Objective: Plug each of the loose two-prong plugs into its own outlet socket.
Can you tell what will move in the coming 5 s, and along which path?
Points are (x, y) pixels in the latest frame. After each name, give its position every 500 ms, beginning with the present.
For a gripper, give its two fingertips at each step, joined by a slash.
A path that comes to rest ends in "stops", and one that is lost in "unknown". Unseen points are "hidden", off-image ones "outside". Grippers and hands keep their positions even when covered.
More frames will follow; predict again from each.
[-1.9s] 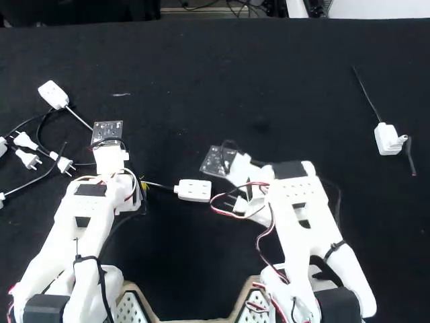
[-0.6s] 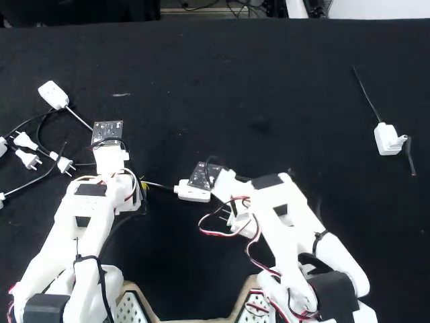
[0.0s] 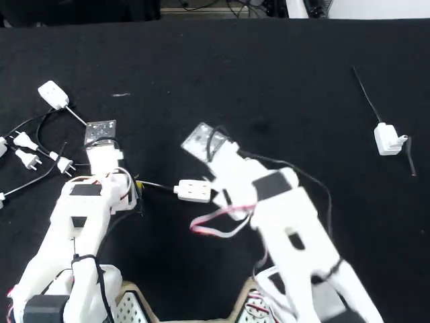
white two-prong plug: (218, 186) (184, 184) (165, 186) (164, 189) hidden (157, 184) (159, 183) (158, 179) (175, 183) (207, 187) (231, 188)
left gripper: (139, 182)/(116, 181) (134, 176)/(108, 175) (133, 173)/(106, 173) (143, 176)/(116, 176) (151, 180)/(124, 177) (151, 181)/(124, 179) (153, 184)/(128, 181) (159, 188)/(134, 183) (153, 185)/(127, 183) (148, 184)/(122, 182) (147, 184)/(120, 182)
right gripper: (215, 192)/(223, 182) (181, 191)/(189, 181) (163, 192)/(170, 182) (162, 195)/(169, 184) (159, 192)/(166, 182) (157, 193)/(165, 183) (159, 193)/(167, 183) (159, 189)/(167, 180) (175, 192)/(184, 183) (204, 195)/(214, 187) (225, 195)/(235, 189)

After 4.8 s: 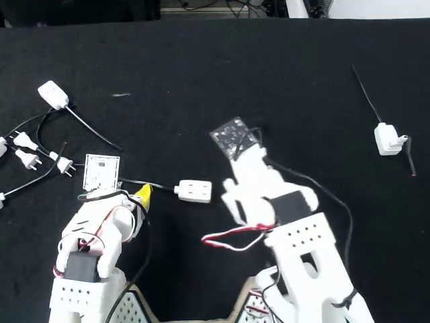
white outlet socket with black cord: (193, 190) (193, 190) (193, 190) (193, 190) (193, 190) (195, 188) (197, 184) (198, 184) (205, 188) (217, 196) (219, 203)
left gripper: (148, 184)/(122, 182) (145, 184)/(119, 182) (141, 184)/(116, 181) (138, 184)/(113, 181) (142, 171)/(119, 172) (147, 179)/(133, 182) (152, 193)/(144, 195) (164, 195)/(157, 197) (186, 193)/(178, 194) (202, 202)/(196, 201) (205, 213)/(199, 210)
right gripper: (227, 195)/(238, 189) (222, 195)/(232, 189) (216, 196)/(227, 189) (211, 196)/(221, 189) (210, 197)/(220, 190) (202, 199)/(212, 192) (221, 195)/(231, 189) (246, 196)/(257, 191) (273, 203)/(284, 199) (288, 209)/(300, 206) (279, 208)/(291, 204)

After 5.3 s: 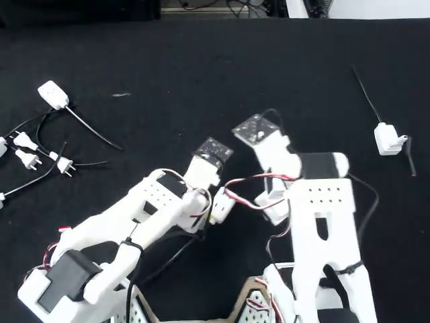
left gripper: (209, 218)/(202, 215) (176, 215)/(167, 213) (142, 212)/(132, 211) (131, 211)/(120, 210) (134, 212)/(123, 211) (138, 213)/(126, 212) stops
right gripper: (266, 207)/(277, 202) (252, 201)/(263, 196) (238, 195)/(249, 190) (230, 192)/(241, 186) (227, 190)/(238, 184) (224, 188)/(234, 182) (233, 184)/(244, 179) (232, 188)/(243, 183) (230, 187)/(241, 182) (229, 187)/(240, 182) (219, 192)/(230, 186)

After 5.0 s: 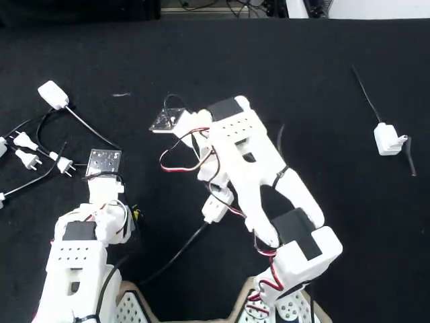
white outlet socket with black cord: (218, 205) (218, 205) (217, 204) (220, 209) (222, 213) (222, 214) (221, 213) (221, 213) (221, 213) (221, 213) hidden
left gripper: (138, 213)/(126, 212) (138, 213)/(126, 212) (138, 213)/(126, 212) (138, 213)/(126, 212) (138, 213)/(126, 212) (138, 213)/(126, 212) (138, 213)/(126, 212) (138, 213)/(126, 212) (138, 213)/(126, 212) (138, 213)/(126, 212) (136, 197)/(119, 195)
right gripper: (219, 192)/(230, 186) (218, 194)/(229, 187) (214, 192)/(225, 185) (219, 198)/(230, 191) (224, 204)/(235, 196) (231, 210)/(241, 203) (239, 217)/(249, 211) (246, 217)/(256, 209) (245, 219)/(256, 212) (247, 211)/(257, 204) (222, 196)/(231, 188)

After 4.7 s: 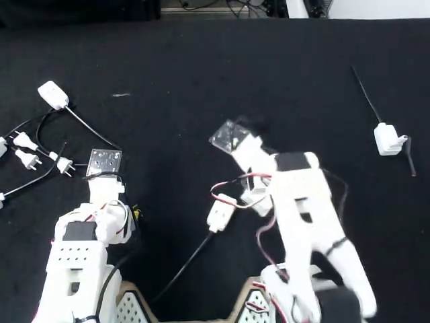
white two-prong plug: hidden hidden (170, 172) hidden hidden hidden hidden hidden (187, 174) hidden hidden
left gripper: (138, 213)/(126, 212) (135, 187)/(115, 184) (133, 165)/(106, 162) (133, 164)/(109, 161) (140, 168)/(117, 163) (146, 168)/(120, 165) (148, 168)/(121, 167) (146, 169)/(119, 169) (138, 177)/(112, 177) (136, 203)/(118, 199) (138, 209)/(121, 206)
right gripper: (249, 205)/(258, 197) (204, 190)/(212, 182) (166, 180)/(174, 171) (155, 186)/(163, 176) (149, 189)/(157, 179) (151, 187)/(159, 178) (153, 186)/(161, 177) (159, 185)/(168, 176) (189, 183)/(198, 174) (210, 191)/(220, 184) (217, 197)/(227, 190)

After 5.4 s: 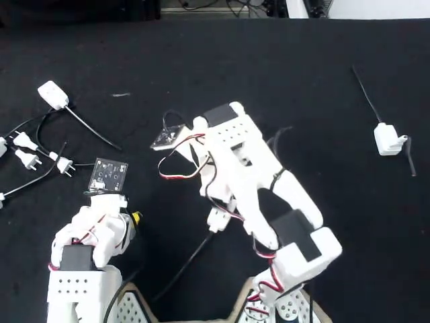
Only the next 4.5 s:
white outlet socket with black cord: (221, 213) (221, 213) (221, 213) (222, 213) (218, 215) (217, 213) (222, 205) (217, 204) (211, 207) (211, 207)
left gripper: (139, 215)/(124, 211) (139, 215)/(124, 211) (139, 215)/(124, 211) (139, 215)/(124, 211) (139, 215)/(124, 211) (139, 215)/(124, 211) (139, 215)/(124, 211) (139, 215)/(124, 211) (142, 216)/(127, 211) (165, 223)/(153, 214)
right gripper: (222, 201)/(232, 194) (226, 198)/(237, 192) (231, 195)/(242, 189) (230, 195)/(241, 189) (223, 202)/(234, 196) (220, 201)/(231, 194) (225, 194)/(236, 188) (215, 191)/(226, 185) (207, 192)/(218, 185) (240, 190)/(250, 185)

